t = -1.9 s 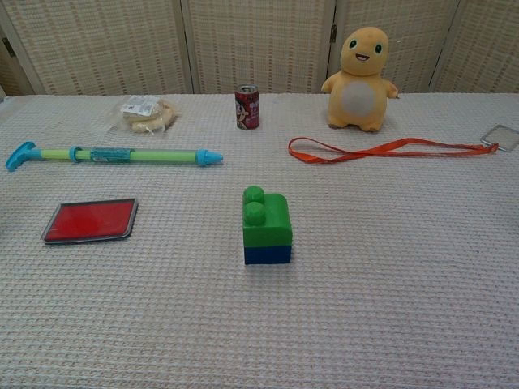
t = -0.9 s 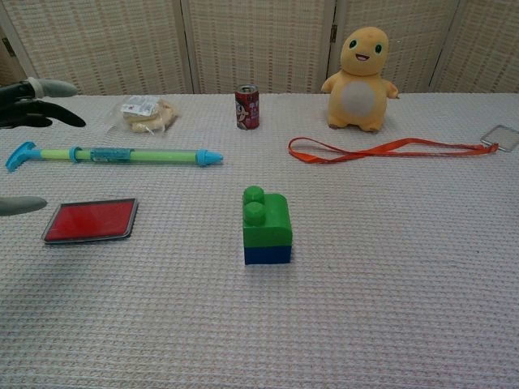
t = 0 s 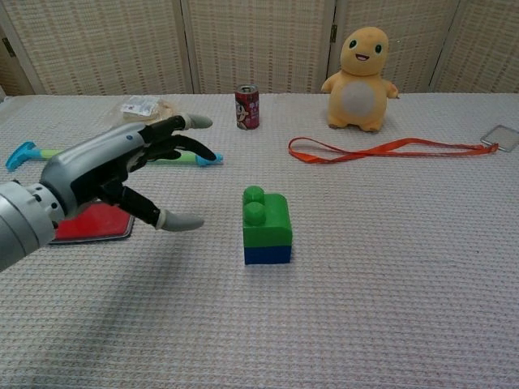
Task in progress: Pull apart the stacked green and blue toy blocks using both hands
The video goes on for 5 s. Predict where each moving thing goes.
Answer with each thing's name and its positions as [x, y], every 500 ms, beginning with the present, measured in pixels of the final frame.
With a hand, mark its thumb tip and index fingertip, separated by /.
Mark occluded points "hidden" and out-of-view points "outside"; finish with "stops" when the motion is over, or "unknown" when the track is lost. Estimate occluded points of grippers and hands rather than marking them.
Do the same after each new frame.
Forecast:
green toy block: [267, 218] [267, 218] [267, 218] [267, 218] [267, 219] [265, 219] [249, 204] [225, 173] [206, 145] [201, 135] [206, 132]
blue toy block: [267, 242] [267, 242] [267, 242] [267, 242] [267, 243] [266, 244] [255, 228] [236, 198] [222, 173] [218, 163] [223, 161]
left robot hand: [204, 221]/[212, 123] [228, 230]/[230, 136] [244, 236]/[246, 144] [258, 241]/[259, 153] [261, 240]/[264, 165] [260, 239]/[261, 189] [245, 223]/[245, 178] [221, 192]/[220, 146] [201, 164]/[200, 117] [198, 153]/[195, 106] [202, 149]/[200, 103]
right robot hand: outside outside outside outside outside outside outside outside [443, 173]/[404, 107] [365, 173]/[335, 112] [300, 171]/[281, 113]

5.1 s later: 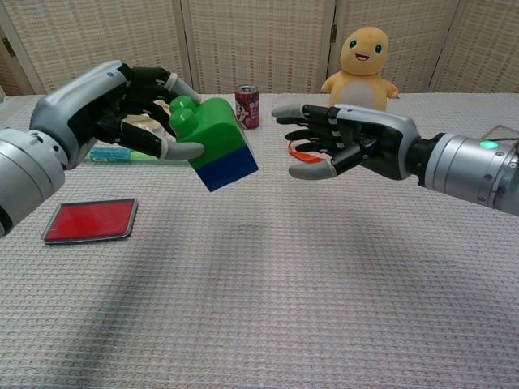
green toy block: [208, 131] [202, 126] [200, 127] [198, 130] [198, 129] [199, 110] [183, 128] [178, 175] [188, 199] [204, 214] [224, 246]
blue toy block: [225, 160] [220, 155] [217, 156] [217, 158] [216, 157] [226, 155] [262, 160] [330, 177] [347, 194] [340, 202] [306, 208]
left robot hand: [204, 148]/[201, 102] [199, 142]/[197, 97] [195, 143]/[194, 98] [194, 146]/[191, 103] [193, 144]/[190, 100] [195, 125]/[192, 82] [179, 143]/[176, 102] [173, 191]/[172, 152] [181, 214]/[183, 176] [191, 217]/[198, 176] [171, 198]/[185, 148]
right robot hand: [289, 170]/[272, 113] [249, 178]/[236, 124] [230, 174]/[227, 128] [222, 170]/[225, 127] [218, 169]/[224, 127] [230, 175]/[236, 132] [269, 182]/[266, 132] [339, 197]/[327, 146] [358, 213]/[341, 165] [362, 215]/[334, 166] [378, 197]/[348, 129]

